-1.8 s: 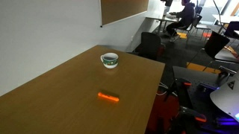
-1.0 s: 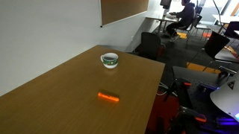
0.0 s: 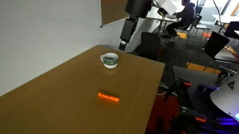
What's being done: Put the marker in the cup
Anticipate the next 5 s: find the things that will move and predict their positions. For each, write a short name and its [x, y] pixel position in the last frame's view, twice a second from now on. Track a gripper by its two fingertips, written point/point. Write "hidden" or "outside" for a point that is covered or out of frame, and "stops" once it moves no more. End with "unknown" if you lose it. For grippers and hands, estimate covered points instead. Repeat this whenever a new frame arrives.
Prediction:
gripper: [126, 42]/[121, 49] [118, 59]/[113, 69] [117, 67]/[112, 78] [117, 68]/[112, 78] [114, 76]/[110, 88] [113, 81]/[108, 93] [113, 86]/[108, 98] [112, 89]/[108, 100] [109, 94]/[107, 100] [107, 96]/[106, 99] [107, 96]/[106, 99]

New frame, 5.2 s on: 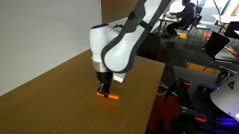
orange marker: [108, 96] [114, 76] [123, 54] [118, 51] [114, 48] [112, 46] [111, 46] hidden hidden hidden hidden
gripper: [107, 94]/[106, 96] [114, 75]/[113, 77] [121, 54]/[121, 55] [117, 48]/[116, 50] [112, 46]/[110, 48] [112, 45]/[110, 47] [111, 44]/[108, 45] [112, 43]/[109, 43] [114, 41]/[111, 41] [114, 39]/[111, 39] [110, 44]/[107, 44]

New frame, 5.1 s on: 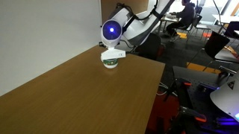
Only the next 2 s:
gripper: [110, 46]/[108, 46] [114, 50]/[109, 51] [113, 49]/[102, 51] [114, 48]/[101, 50] [117, 53]/[104, 56]

